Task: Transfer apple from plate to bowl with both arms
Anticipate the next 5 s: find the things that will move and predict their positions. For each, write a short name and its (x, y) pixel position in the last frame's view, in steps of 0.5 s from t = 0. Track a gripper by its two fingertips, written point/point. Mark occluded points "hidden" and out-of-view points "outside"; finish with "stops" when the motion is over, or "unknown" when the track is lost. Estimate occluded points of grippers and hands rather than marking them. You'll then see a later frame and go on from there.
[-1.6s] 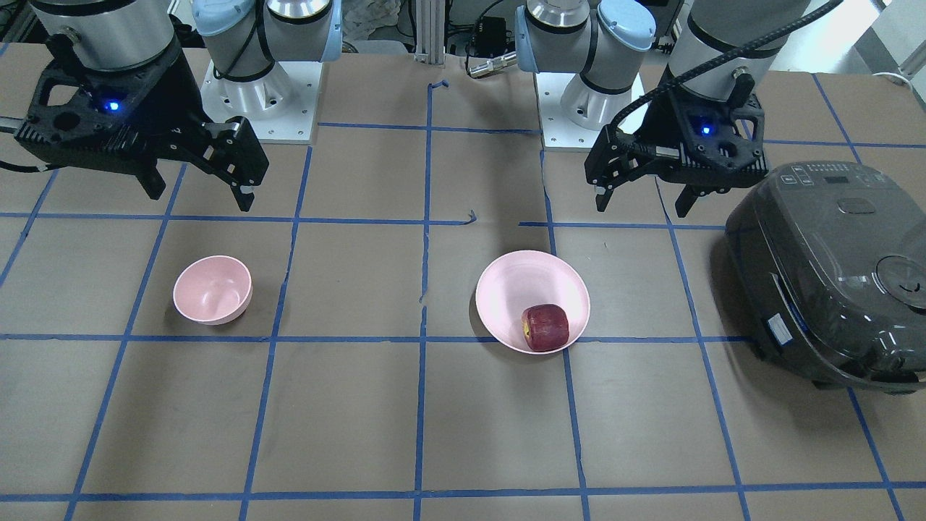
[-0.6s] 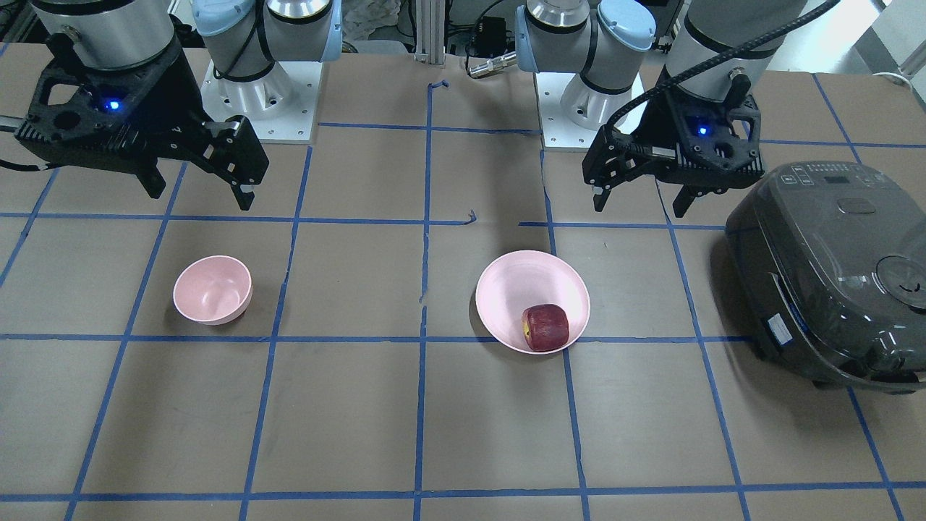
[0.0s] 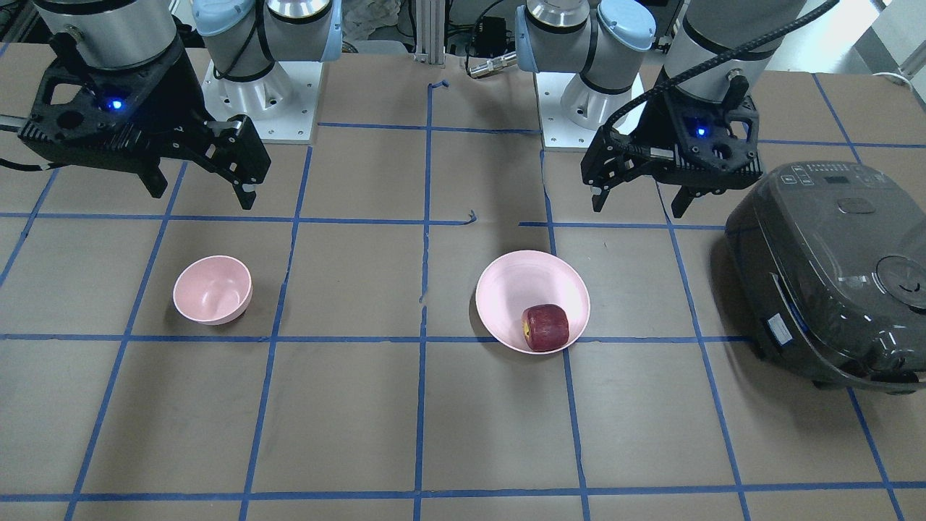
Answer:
small pink bowl: (213, 289) (213, 289) (213, 289) (213, 289) (213, 289) (213, 289) (213, 289) (213, 291) (213, 295) (214, 299) (249, 307)
robot's left gripper: (671, 213)/(599, 209) (670, 214)/(598, 209) (669, 215)/(597, 210) (665, 221)/(595, 217) (634, 272)/(573, 270) (586, 292)/(533, 294) (571, 308)/(520, 311) (566, 318)/(517, 321) (560, 323)/(521, 325) (564, 326)/(525, 326) (564, 300)/(522, 299)
robot's right gripper: (247, 203)/(166, 193) (247, 203)/(166, 192) (248, 203)/(167, 192) (248, 204)/(168, 193) (246, 211)/(167, 200) (194, 278)/(118, 269) (179, 333)/(114, 327) (206, 313)/(157, 309) (201, 301)/(165, 297) (190, 300)/(180, 299) (196, 312)/(193, 312)

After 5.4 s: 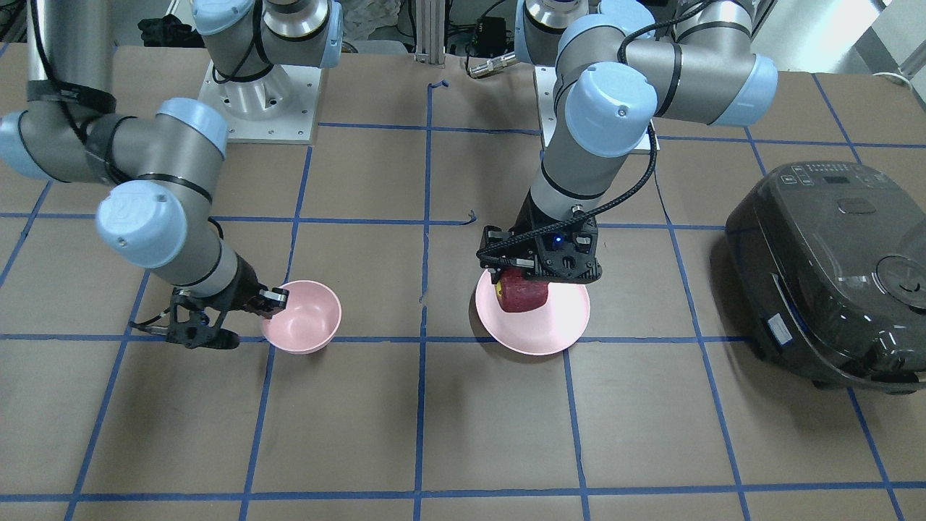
red apple: (521, 291) (502, 272) (486, 267) (451, 276) (407, 292) (366, 307) (356, 308) (351, 309) stops
small pink bowl: (301, 317) (348, 304) stops
robot's left gripper: (540, 282)/(497, 280) (522, 262)/(478, 261) (504, 256)/(461, 255) (477, 262)/(435, 263) (419, 285)/(376, 287) (384, 298)/(343, 301) (375, 300)/(334, 302) (379, 299)/(329, 301) (390, 298)/(336, 297) (485, 271)/(425, 263) (631, 225)/(563, 225)
robot's right gripper: (269, 312)/(267, 311) (321, 299)/(318, 299) (327, 299)/(303, 296) (293, 305)/(234, 295) (248, 265)/(178, 251) (244, 242)/(169, 228) (246, 246)/(170, 233) (245, 238)/(169, 225) stops

